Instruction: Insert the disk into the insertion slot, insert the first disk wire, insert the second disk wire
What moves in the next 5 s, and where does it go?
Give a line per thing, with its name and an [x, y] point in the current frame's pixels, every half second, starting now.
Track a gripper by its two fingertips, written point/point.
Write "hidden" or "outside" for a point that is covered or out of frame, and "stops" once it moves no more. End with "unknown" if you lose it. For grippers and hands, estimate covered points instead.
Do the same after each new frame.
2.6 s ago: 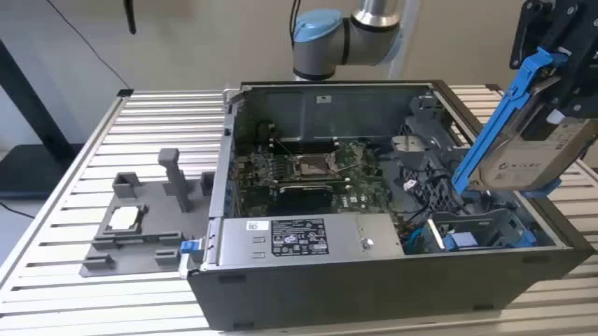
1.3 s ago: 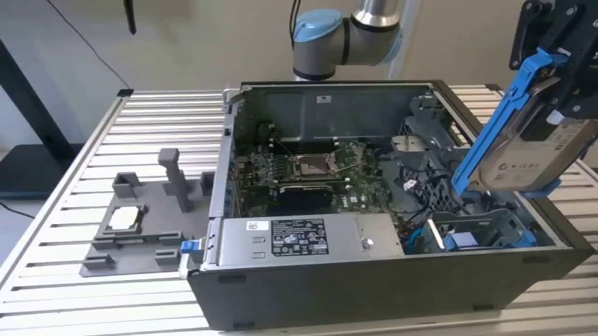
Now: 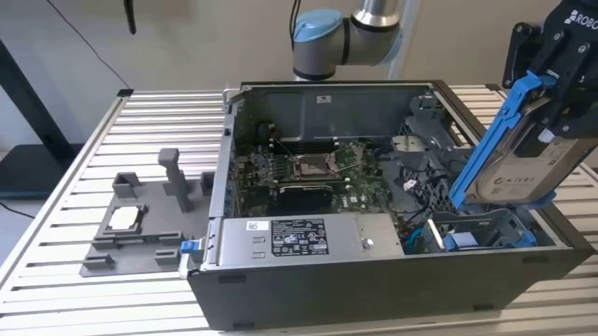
hard disk in blue caddy: [530, 147] [528, 150] [526, 154] [525, 158] [523, 162] [521, 165] [518, 168] [516, 172] [514, 174] stops
gripper: [510, 138]/[524, 153] [507, 145]/[521, 159] [506, 147]/[520, 161] [506, 148]/[520, 162] [503, 152]/[517, 166] [501, 155]/[515, 170] [499, 159]/[512, 173] [497, 162]/[510, 176] [495, 162]/[508, 176] stops

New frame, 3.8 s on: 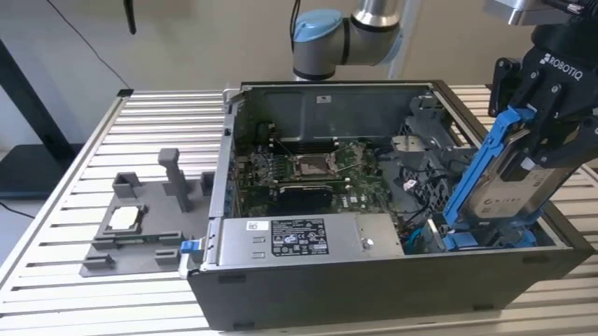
hard disk in blue caddy: [515, 174] [513, 175] [511, 176] [509, 177] [506, 178] [504, 182] [503, 186] [501, 189] [501, 188] [502, 186] [503, 183]
gripper: [496, 162]/[509, 176] [493, 162]/[506, 176] [492, 163]/[504, 177] [489, 163]/[501, 178] [487, 166]/[499, 180] [485, 169]/[497, 184] [482, 173]/[494, 188] [481, 176]/[492, 190] [481, 175]/[492, 189] [481, 172]/[493, 186] [482, 169]/[494, 184]

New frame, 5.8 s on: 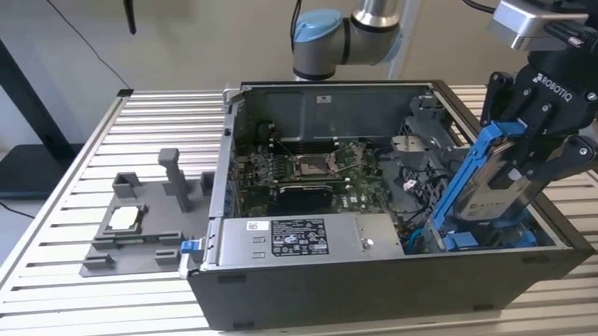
hard disk in blue caddy: [505, 183] [507, 185] [506, 187] [504, 191] [501, 195] [496, 201] [492, 205] [491, 205] [485, 215] [469, 237] [462, 251]
gripper: [484, 169]/[496, 184] [487, 171]/[499, 185] [487, 174]/[499, 189] [484, 178]/[495, 193] [480, 184]/[491, 198] [477, 189]/[488, 203] [474, 193]/[484, 208] [474, 194]/[484, 209] [474, 194]/[484, 209] [472, 190]/[487, 211] [471, 189]/[488, 213]

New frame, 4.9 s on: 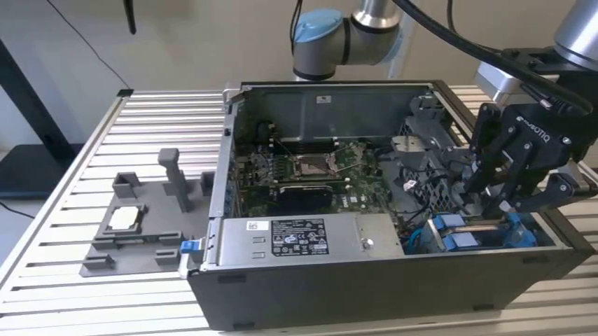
gripper: [471, 189]/[488, 213] [472, 189]/[488, 213] [473, 187]/[490, 211] [476, 183]/[493, 207] [479, 179]/[496, 202] [481, 173]/[498, 195] [481, 169]/[498, 191] [485, 168]/[502, 189] [488, 171]/[506, 191] stops

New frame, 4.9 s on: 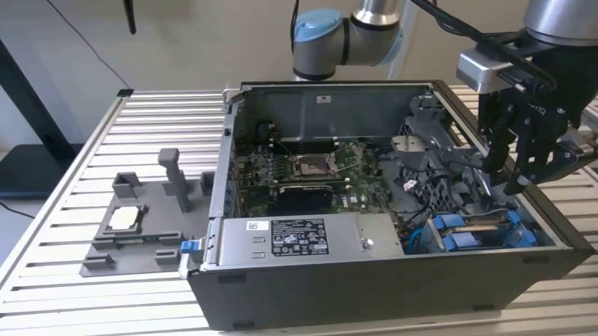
gripper: [490, 170]/[510, 190] [490, 170]/[510, 190] [491, 171]/[508, 189] [491, 173]/[506, 188] [490, 172]/[505, 188] [490, 172]/[505, 187] [492, 172]/[506, 187] [491, 171]/[506, 186] [495, 176]/[502, 182] stops

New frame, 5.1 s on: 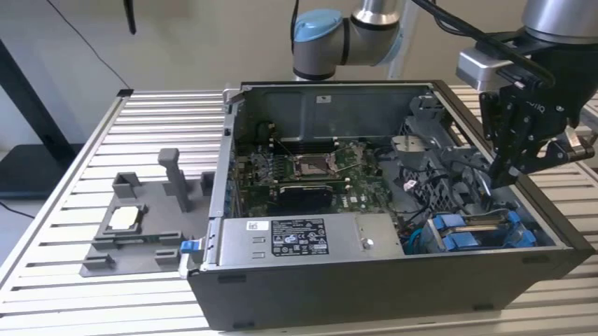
gripper: [496, 176]/[501, 181] [498, 177]/[503, 182] [499, 178]/[504, 183] [498, 180]/[503, 185] [498, 182]/[503, 187] [496, 184]/[501, 189] [495, 185]/[500, 190] [494, 187]/[499, 193] [493, 190]/[498, 195] [491, 192]/[495, 198] [490, 194]/[494, 199]

